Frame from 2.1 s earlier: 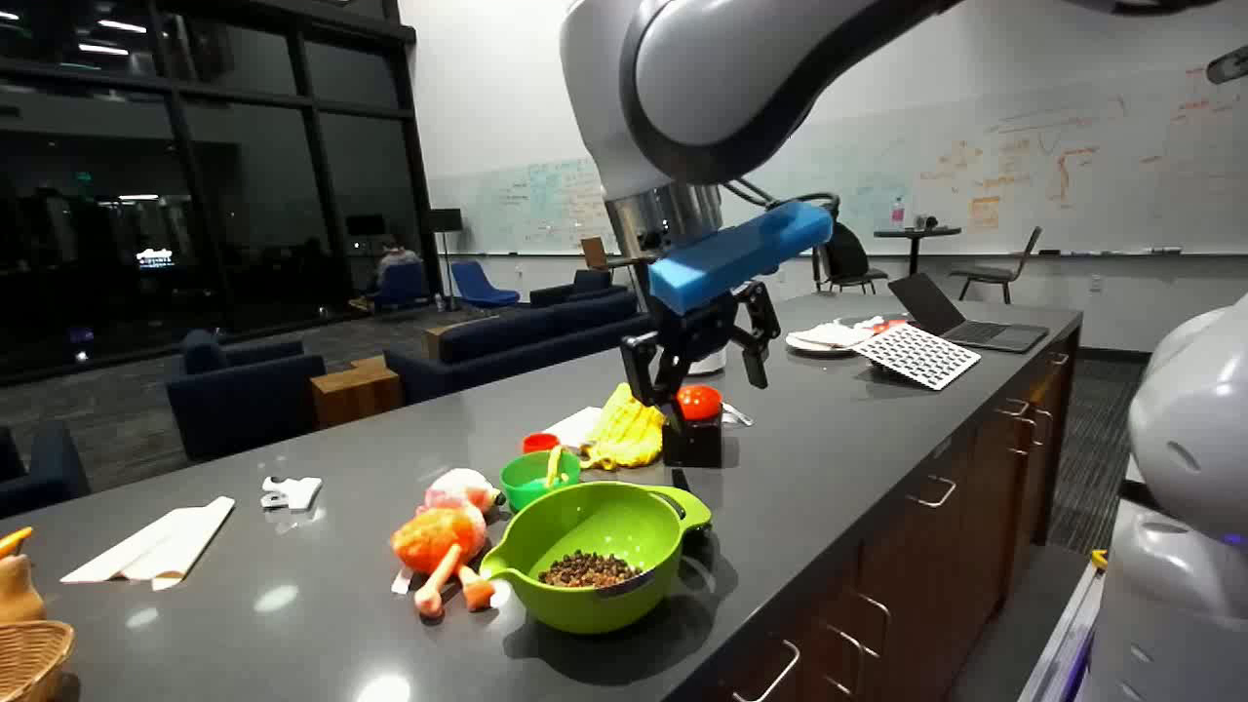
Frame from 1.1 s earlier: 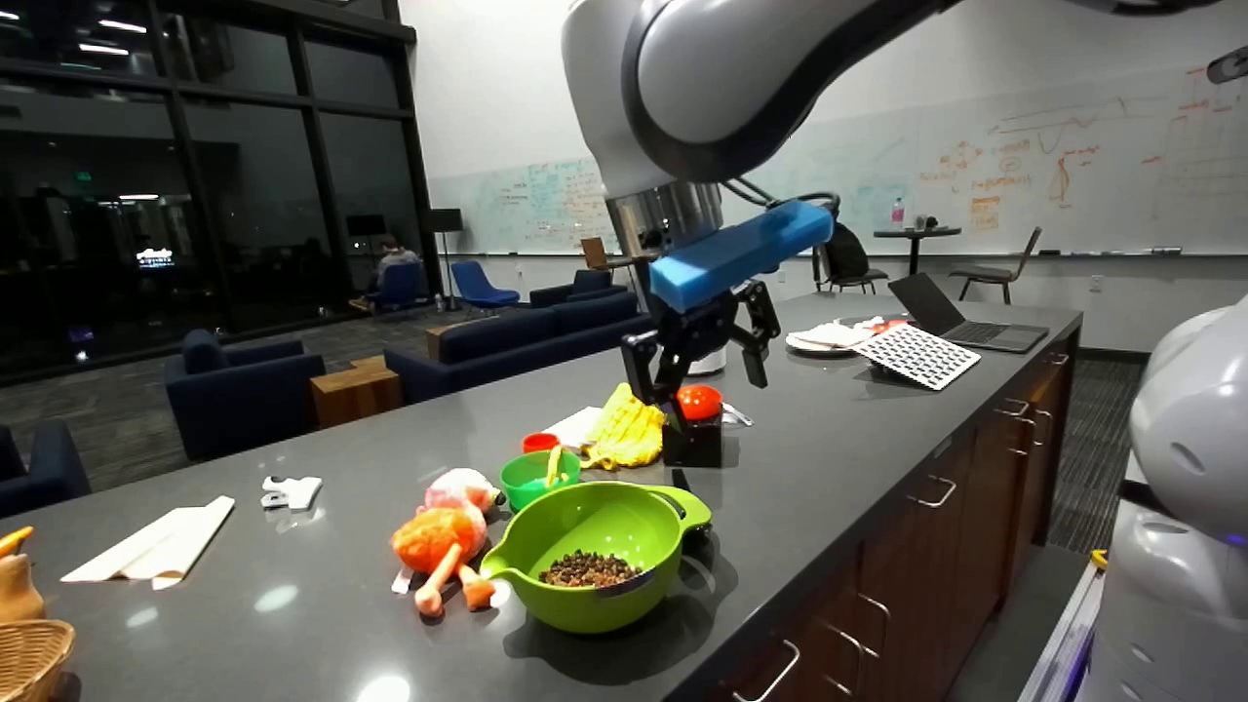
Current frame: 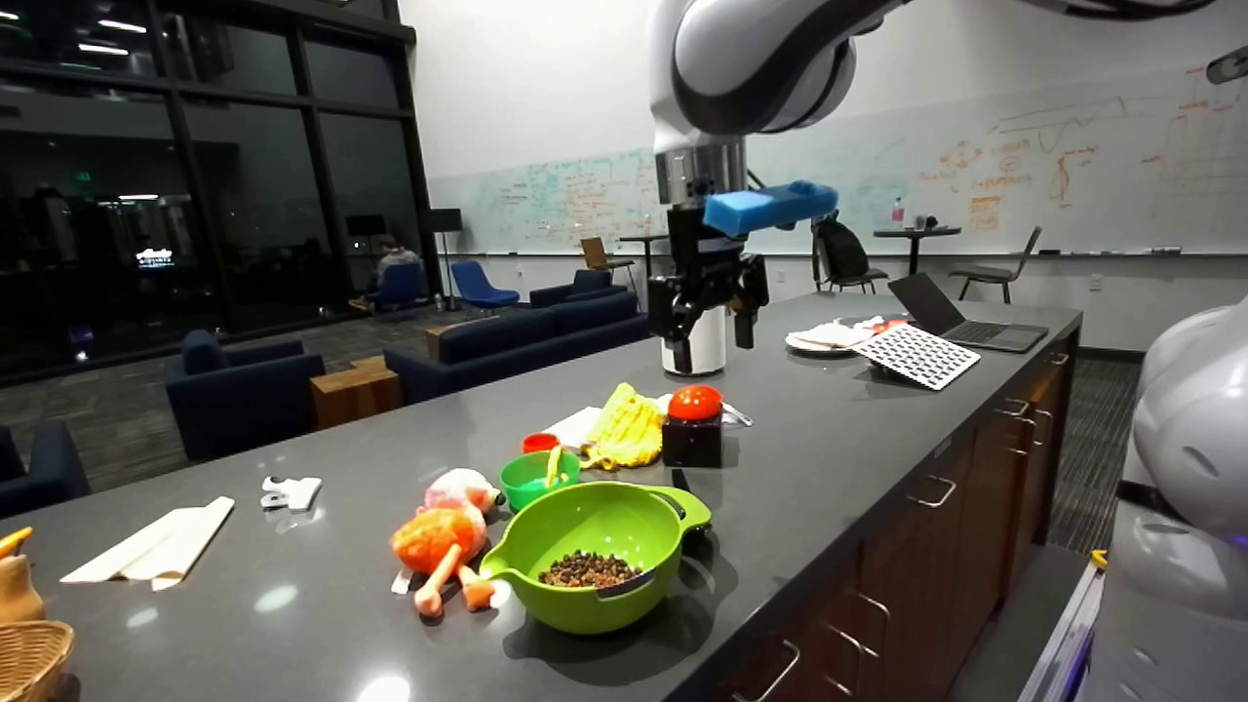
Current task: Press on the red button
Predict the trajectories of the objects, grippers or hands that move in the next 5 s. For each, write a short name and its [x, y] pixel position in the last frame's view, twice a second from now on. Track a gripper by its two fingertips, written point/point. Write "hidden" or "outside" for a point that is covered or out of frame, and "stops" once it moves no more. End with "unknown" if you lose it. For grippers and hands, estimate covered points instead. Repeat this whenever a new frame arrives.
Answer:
gripper: [741, 351]/[686, 373] [741, 353]/[686, 375] [735, 345]/[691, 366] [720, 333]/[677, 348] [709, 330]/[665, 343] [710, 333]/[667, 346] [706, 333]/[666, 345] [700, 332]/[660, 343] [707, 346]/[669, 357] [703, 364]/[687, 369] [694, 370]/[693, 370]

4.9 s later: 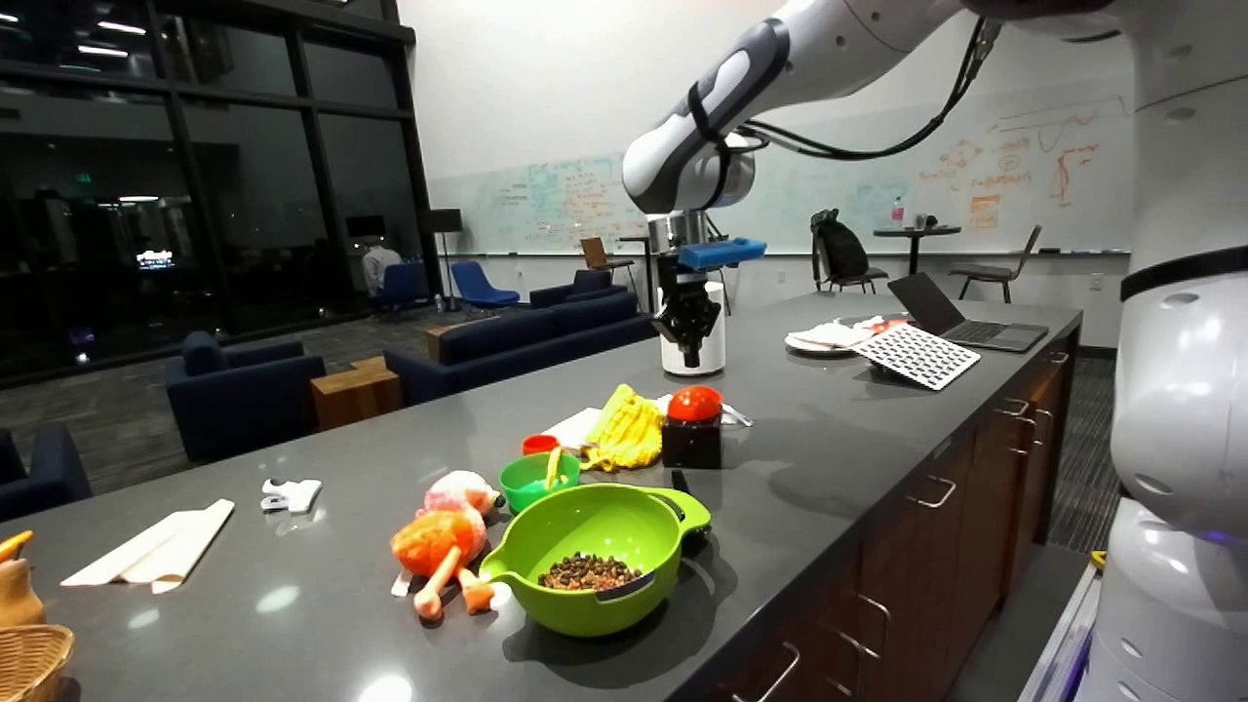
gripper: [693, 368]/[693, 368] [694, 375]/[694, 375] [694, 386]/[693, 386] [699, 393]/[698, 393] [702, 393]/[701, 393] [706, 391]/[705, 391] [708, 389]/[707, 389] [702, 380]/[702, 380] [687, 350]/[687, 350] [678, 319]/[678, 320] [675, 294]/[670, 295]

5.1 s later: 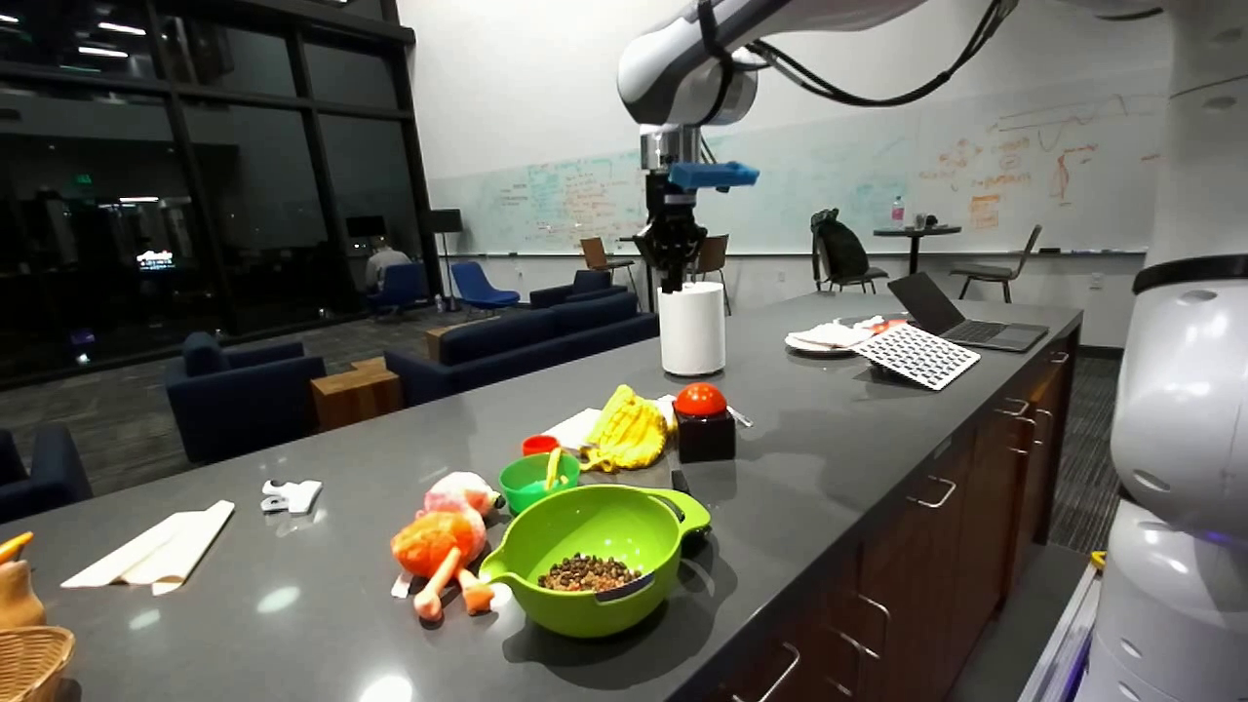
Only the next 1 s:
gripper: [676, 292]/[669, 293] [675, 312]/[645, 320] [671, 329]/[628, 343]

